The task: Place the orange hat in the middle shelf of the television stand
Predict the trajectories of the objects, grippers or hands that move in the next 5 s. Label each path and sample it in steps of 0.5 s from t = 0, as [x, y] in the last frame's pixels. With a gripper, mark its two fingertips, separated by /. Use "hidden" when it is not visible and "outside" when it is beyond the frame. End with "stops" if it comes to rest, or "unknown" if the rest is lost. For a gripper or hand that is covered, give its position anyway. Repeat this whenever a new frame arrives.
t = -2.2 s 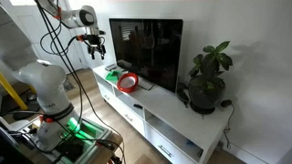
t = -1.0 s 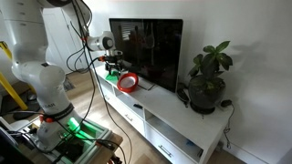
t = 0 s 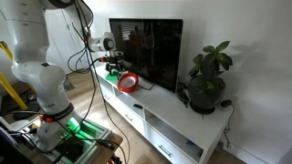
orange hat: [128, 82] [128, 82] [128, 82] [128, 82] [128, 82] [128, 82] [128, 83] [130, 83] [130, 82] [120, 83] [115, 89]
gripper: [120, 76]/[112, 76] [120, 76]/[112, 76] [120, 76]/[112, 76] [122, 77]/[114, 76] [123, 79]/[116, 78] [123, 83]/[115, 82] [122, 85]/[117, 85] [122, 85]/[121, 85] [122, 82]/[122, 82] [112, 83]/[111, 83] [105, 92]/[104, 92]

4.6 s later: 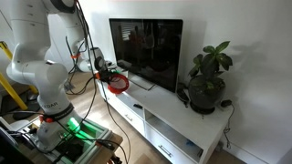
orange hat: [118, 84] [115, 90] [113, 94] [112, 97] [114, 99] [117, 100] [120, 100] [121, 101] stops
gripper: [110, 84]/[109, 85] [105, 93]/[104, 93] [105, 93]/[104, 93] [105, 96]/[105, 96] [108, 99]/[107, 100] [113, 101]/[113, 102] [114, 101]/[114, 101] [116, 103]/[116, 103] [117, 103]/[117, 104] [120, 99]/[120, 100] [119, 99]/[119, 99]

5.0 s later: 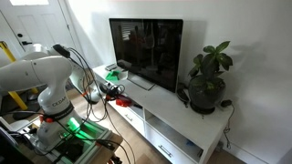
gripper: [119, 99]/[119, 99] [119, 100]/[118, 100] [119, 100]/[118, 100] [118, 96]/[117, 97] [119, 96]/[118, 96] [120, 98]/[120, 98] [122, 98]/[121, 98] [122, 98]/[120, 100] stops

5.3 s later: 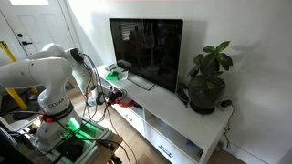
gripper: [123, 97]/[118, 103] [123, 95]/[119, 100] [123, 97]/[121, 99] [123, 97]/[123, 98] [124, 97]/[123, 98] [124, 96]/[122, 100] [123, 98]/[118, 104] [123, 98]/[117, 104] [123, 96]/[117, 101] [120, 96]/[113, 100] [119, 94]/[112, 98]

